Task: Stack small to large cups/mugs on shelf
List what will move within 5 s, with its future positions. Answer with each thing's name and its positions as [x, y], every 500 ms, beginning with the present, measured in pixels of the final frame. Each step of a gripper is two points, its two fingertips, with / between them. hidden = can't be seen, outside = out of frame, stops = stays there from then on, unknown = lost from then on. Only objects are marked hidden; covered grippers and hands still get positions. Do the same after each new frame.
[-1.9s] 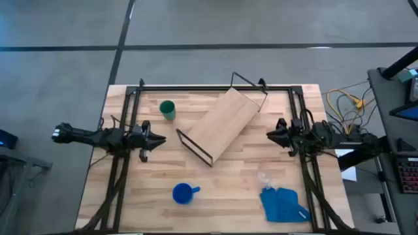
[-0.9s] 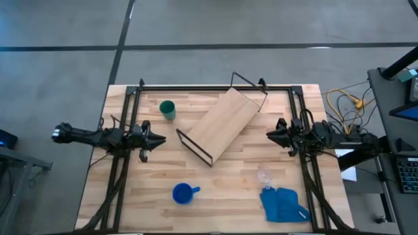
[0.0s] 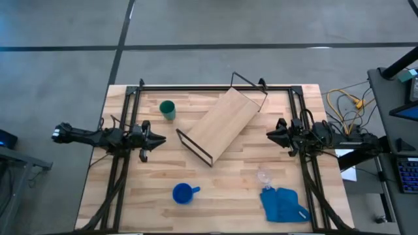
robot's left gripper: [166, 139]/[166, 141] [166, 139]/[166, 141] [166, 139]/[166, 140] [154, 123]/[154, 126] [131, 96]/[131, 99] [120, 91]/[120, 94] [131, 101]/[131, 103] [128, 100]/[127, 102] stops
robot's right gripper: [267, 136]/[266, 134] [267, 136]/[266, 134] [267, 136]/[266, 134] [276, 128]/[275, 126] [276, 113]/[275, 110] [281, 97]/[279, 94] [266, 115]/[265, 113] [262, 138]/[263, 136] [263, 147]/[264, 145] [273, 151]/[275, 149] [276, 153]/[278, 151]

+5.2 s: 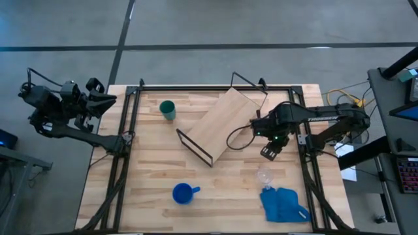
robot's right gripper: [274, 153]/[276, 151] [272, 153]/[273, 151] [267, 151]/[268, 149] [265, 148]/[268, 145] [268, 152]/[274, 147] [263, 149]/[269, 143] [267, 162]/[273, 156] [271, 164]/[277, 159] [269, 171]/[276, 167] [266, 173]/[272, 169] [267, 172]/[272, 169]

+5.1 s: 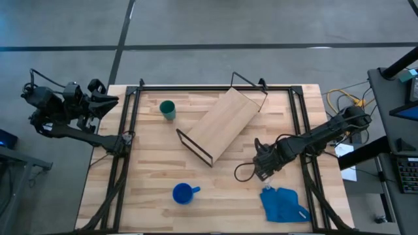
clear plastic wine glass: [265, 179] [263, 177] [259, 171] [251, 155] [234, 141] [220, 133] [213, 136] [212, 138] [211, 140] stops
robot's right gripper: [267, 172]/[271, 169] [269, 171]/[269, 171] [264, 158]/[264, 158] [254, 139]/[254, 139] [241, 122]/[242, 122] [224, 120]/[224, 120] [217, 129]/[217, 129] [216, 133]/[216, 133] stops

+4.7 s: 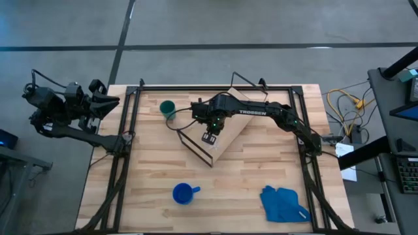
robot's left gripper: [128, 102]/[128, 104] [128, 102]/[128, 104] [128, 102]/[128, 104] [128, 102]/[128, 104] [141, 105]/[141, 108] [164, 135]/[163, 138] [183, 162]/[183, 165] [186, 180]/[186, 182] [186, 188]/[186, 190] [187, 186]/[187, 189] [190, 183]/[190, 189]
robot's right gripper: [214, 133]/[214, 132] [214, 134]/[215, 132] [213, 134]/[214, 131] [206, 128]/[208, 125] [214, 124]/[215, 121] [229, 124]/[229, 121] [231, 126]/[232, 124] [234, 128]/[235, 125] [234, 128]/[235, 125] [235, 130]/[236, 127] [238, 134]/[238, 131]

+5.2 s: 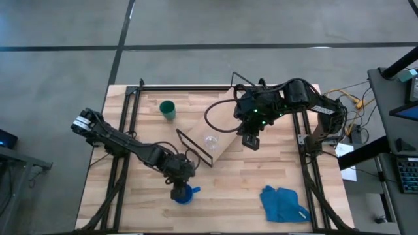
blue mug: [184, 194] [184, 194] [184, 194] [184, 193] [189, 172] [199, 146] [200, 145] [201, 145] stops
robot's left gripper: [190, 182]/[189, 189] [188, 182]/[188, 188] [188, 184]/[188, 187] [187, 183]/[187, 183] [192, 161]/[192, 161] [201, 134]/[201, 134] [201, 131]/[201, 131] [202, 133]/[202, 133] [206, 133]/[206, 133] stops
robot's right gripper: [238, 134]/[238, 131] [238, 134]/[238, 131] [238, 134]/[238, 131] [237, 134]/[238, 131] [237, 131]/[238, 128] [233, 134]/[234, 130] [222, 137]/[223, 130] [217, 140]/[218, 134] [217, 143]/[217, 137] [216, 142]/[217, 138] [215, 143]/[215, 141]

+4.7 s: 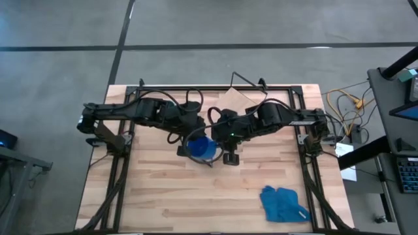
blue mug: [202, 147] [204, 144] [208, 135] [215, 123] [223, 112] [228, 107] [229, 115] [229, 120] [229, 123] stops
robot's left gripper: [206, 134]/[206, 134] [208, 129]/[207, 133] [208, 119]/[208, 126] [207, 114]/[207, 121] [199, 106]/[200, 114] [194, 103]/[196, 110] [194, 101]/[195, 108] stops
robot's right gripper: [215, 143]/[216, 141] [216, 142]/[216, 140] [220, 135]/[221, 133] [224, 121]/[225, 119] [232, 113]/[233, 111] [235, 114]/[237, 113] [234, 123]/[236, 122] [234, 130]/[236, 129] [235, 132]/[237, 131] stops

